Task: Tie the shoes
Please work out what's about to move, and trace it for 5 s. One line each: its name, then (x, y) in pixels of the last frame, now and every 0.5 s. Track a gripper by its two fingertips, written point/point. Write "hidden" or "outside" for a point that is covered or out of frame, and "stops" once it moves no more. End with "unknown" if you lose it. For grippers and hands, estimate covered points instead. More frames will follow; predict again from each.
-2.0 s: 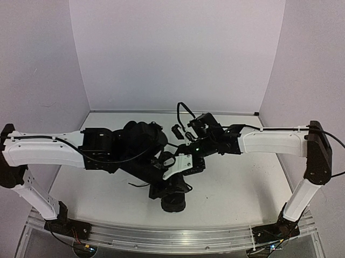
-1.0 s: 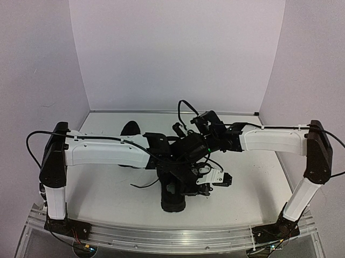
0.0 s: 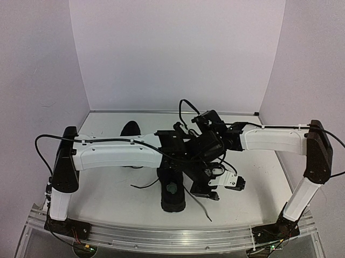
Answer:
left gripper: (218, 200)/(218, 196) (201, 202)/(199, 198) (161, 161)/(161, 158) (158, 165)/(158, 161) (164, 165)/(164, 163) (165, 164)/(165, 162) (162, 163)/(162, 162) (158, 170)/(158, 169) (155, 177)/(155, 176) stops
right gripper: (174, 156)/(175, 157) (174, 156)/(175, 157) (170, 156)/(171, 158) (167, 159)/(168, 160) (167, 157)/(168, 158) (168, 156)/(169, 157) (167, 154)/(169, 158) (169, 155)/(172, 159) (172, 160)/(174, 162) (172, 162)/(174, 164) (173, 165)/(174, 166)

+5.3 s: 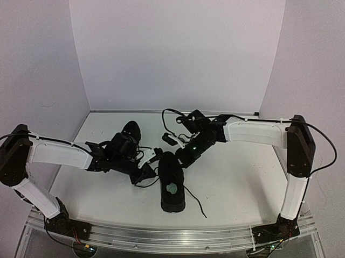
left gripper: (157, 176)/(157, 175) (156, 174)/(156, 173) (158, 175)/(157, 172) (165, 180)/(163, 175) stops

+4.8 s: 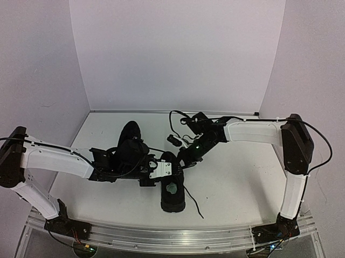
left gripper: (166, 179)/(165, 174) (167, 180)/(166, 175) (170, 181)/(168, 176) (171, 181)/(170, 178) (172, 178)/(171, 177) (174, 174)/(173, 172) stops
right gripper: (176, 167)/(178, 169) (177, 166)/(178, 168) (177, 166)/(178, 167) (177, 166)/(178, 167) (177, 165)/(178, 166) (177, 163)/(178, 165) (177, 163)/(178, 165) (177, 163)/(178, 165) (179, 163)/(181, 166) (185, 161)/(187, 163) (180, 166)/(182, 170)

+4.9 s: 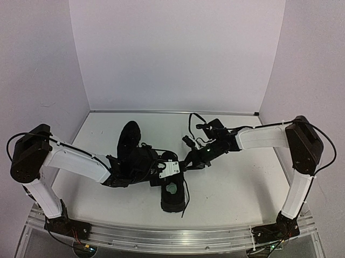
left gripper: (175, 172)/(174, 170) (174, 172)/(174, 171) (174, 173)/(174, 171) (174, 173)/(174, 171) (174, 173)/(174, 171) (174, 173)/(173, 169) (171, 173)/(170, 168) (163, 167)/(161, 162) (165, 158)/(163, 155) (168, 158)/(167, 155) (168, 158)/(168, 156)

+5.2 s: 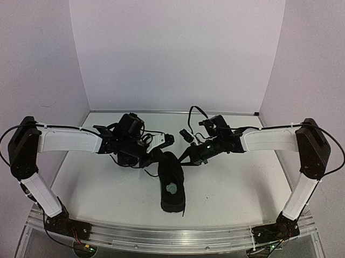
left gripper: (167, 158)/(167, 156) (158, 160)/(158, 159) (152, 160)/(152, 159) (149, 159)/(148, 158) (150, 163)/(150, 162) (152, 163)/(151, 162) (152, 163)/(151, 162) (152, 163)/(151, 162) (150, 163)/(150, 162) stops
right gripper: (177, 162)/(178, 164) (181, 168)/(182, 169) (189, 170)/(190, 171) (195, 171)/(196, 173) (183, 161)/(184, 163) (177, 163)/(179, 166) (175, 164)/(177, 167) (178, 164)/(179, 166) (184, 168)/(185, 169) (189, 171)/(190, 173) (190, 170)/(191, 172)

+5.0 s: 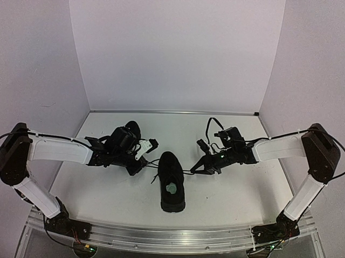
left gripper: (149, 163)/(148, 162) (149, 164)/(148, 162) (156, 166)/(156, 164) (156, 168)/(155, 164) (155, 178)/(153, 172) (145, 173)/(145, 170) (150, 179)/(148, 175) (156, 181)/(155, 175) (158, 174)/(158, 172) (163, 160)/(163, 158) (171, 152)/(171, 150)
right gripper: (190, 170)/(191, 172) (192, 172)/(193, 173) (189, 169)/(190, 171) (190, 169)/(191, 172) (187, 163)/(189, 165) (187, 162)/(188, 164) (188, 159)/(190, 161) (189, 158)/(191, 161) (189, 158)/(191, 161) (190, 160)/(192, 163) (191, 162)/(193, 164)

